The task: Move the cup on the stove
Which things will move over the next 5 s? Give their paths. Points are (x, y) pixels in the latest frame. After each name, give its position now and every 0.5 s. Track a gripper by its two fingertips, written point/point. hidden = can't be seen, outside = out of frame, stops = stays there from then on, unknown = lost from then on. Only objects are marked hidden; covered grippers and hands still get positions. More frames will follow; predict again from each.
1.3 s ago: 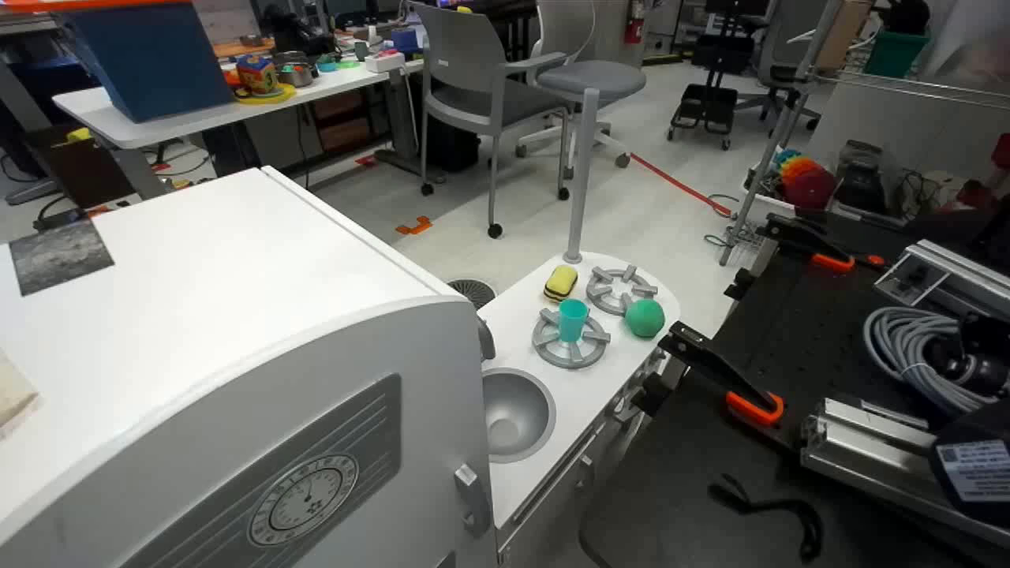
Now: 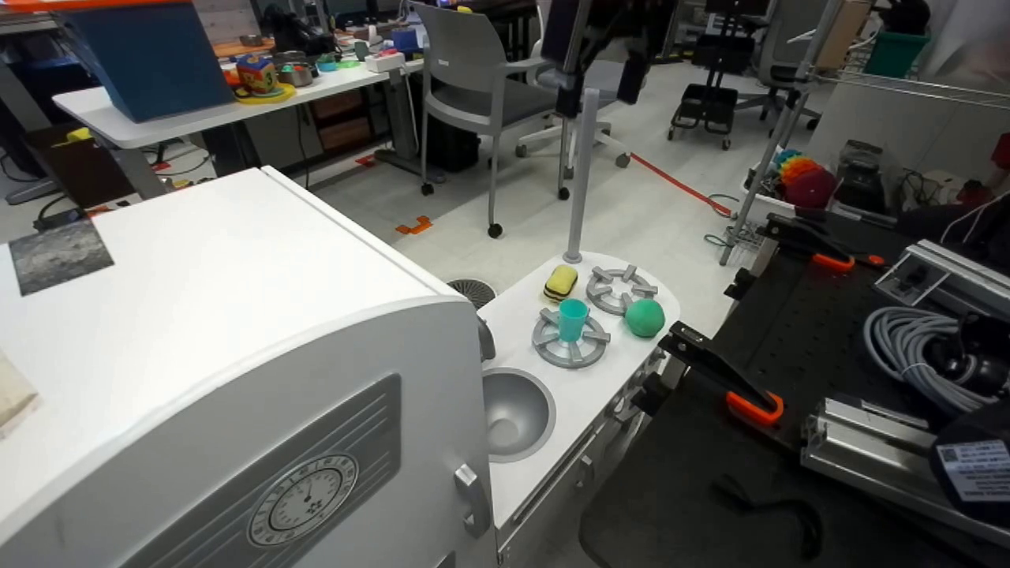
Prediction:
teal plastic cup: (573, 322) (573, 322) (573, 322) (573, 322) (572, 322) (566, 321) (563, 320) (561, 321) (535, 293) (524, 284) (507, 291)
gripper: (624, 102)/(569, 116) (596, 217)/(550, 236) (576, 280)/(536, 302) (571, 307)/(532, 330) (564, 318)/(532, 339) (550, 326)/(539, 333) (548, 316)/(546, 317) (551, 318)/(550, 319) (522, 281)/(521, 281) (513, 276)/(512, 277) (496, 287)/(494, 287)

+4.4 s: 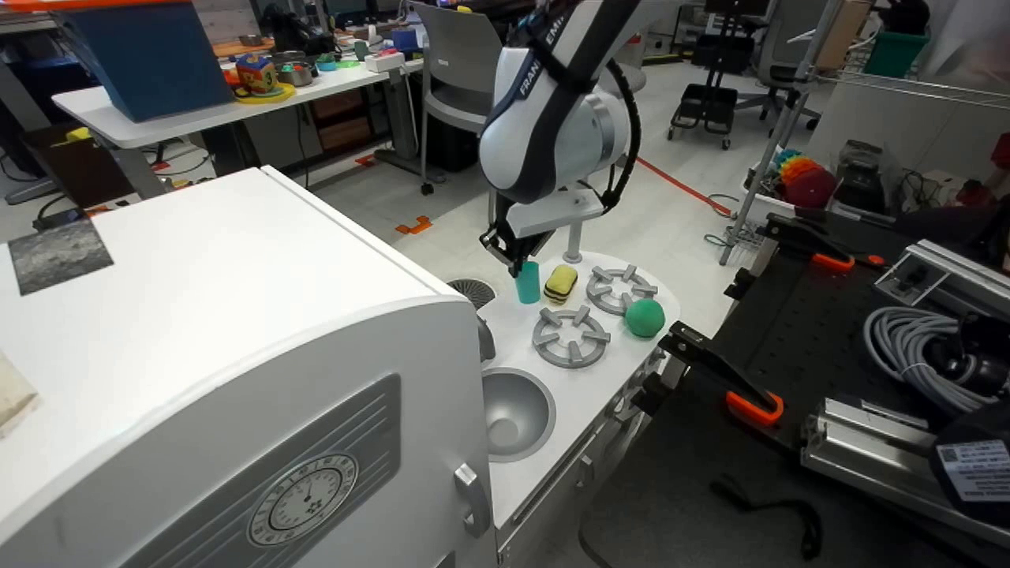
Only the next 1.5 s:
teal plastic cup: (527, 282) (509, 291) (500, 286) (506, 293)
gripper: (516, 274)/(515, 275) (498, 284)/(497, 285) (488, 283)/(485, 284) (509, 296)/(485, 309)

